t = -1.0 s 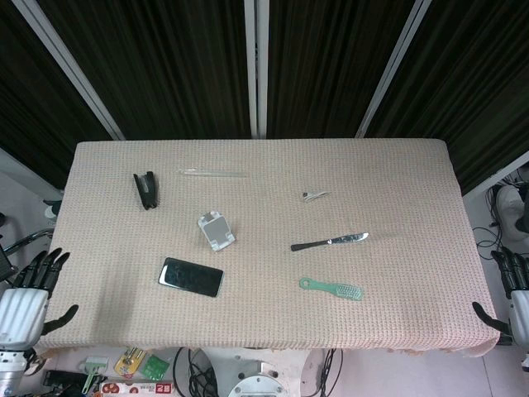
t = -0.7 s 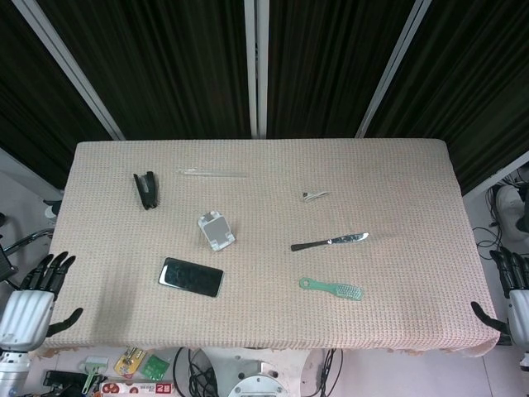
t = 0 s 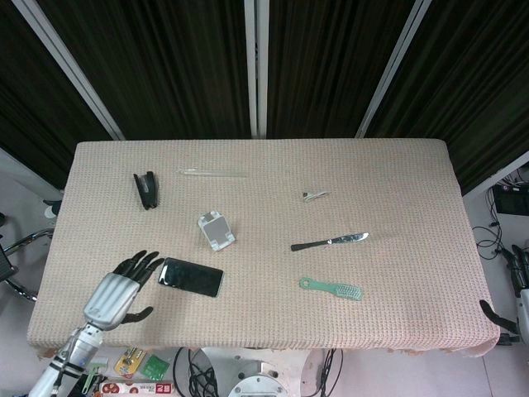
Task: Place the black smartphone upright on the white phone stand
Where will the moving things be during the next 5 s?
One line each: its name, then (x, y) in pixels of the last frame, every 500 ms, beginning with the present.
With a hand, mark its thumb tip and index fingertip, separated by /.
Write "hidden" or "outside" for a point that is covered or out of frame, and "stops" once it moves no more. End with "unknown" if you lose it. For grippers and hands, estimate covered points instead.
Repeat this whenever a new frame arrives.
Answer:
black smartphone: (191, 277) (191, 277) (191, 277) (192, 276) (191, 277) (191, 276) (189, 274) (188, 270) (169, 223) (203, 220) (216, 223)
left robot hand: (151, 309)/(163, 260) (184, 299)/(198, 264) (178, 293)/(195, 258) (177, 290)/(196, 257) (176, 290)/(193, 258) (175, 290)/(192, 259) (174, 288)/(191, 256) (174, 285)/(189, 253) (150, 240)/(170, 204) (181, 227)/(207, 202) (191, 225)/(220, 195)
right robot hand: (482, 302)/(503, 251) (501, 304)/(508, 265) (505, 304)/(508, 265) (508, 301)/(508, 265) (508, 302)/(508, 265) (506, 302)/(508, 265) (504, 302)/(508, 265) (504, 302)/(508, 265) (507, 301)/(508, 265) (511, 299)/(508, 265) (509, 296)/(508, 265)

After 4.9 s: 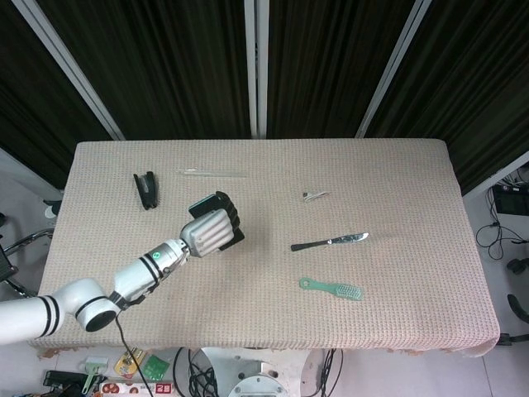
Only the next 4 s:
left robot hand: (191, 225)/(220, 194) (191, 226)/(221, 197) (194, 225)/(223, 200) (196, 223)/(225, 198) (193, 223)/(222, 198) (191, 224)/(220, 198) (190, 225)/(224, 198) (184, 227)/(212, 195) (120, 269)/(117, 210)
right robot hand: (509, 296)/(508, 265) (509, 296)/(508, 265) (510, 297)/(508, 265) (512, 298)/(508, 265) (512, 298)/(508, 265) (512, 297)/(508, 265) (512, 296)/(508, 265) (512, 295)/(508, 265) (493, 305)/(509, 263)

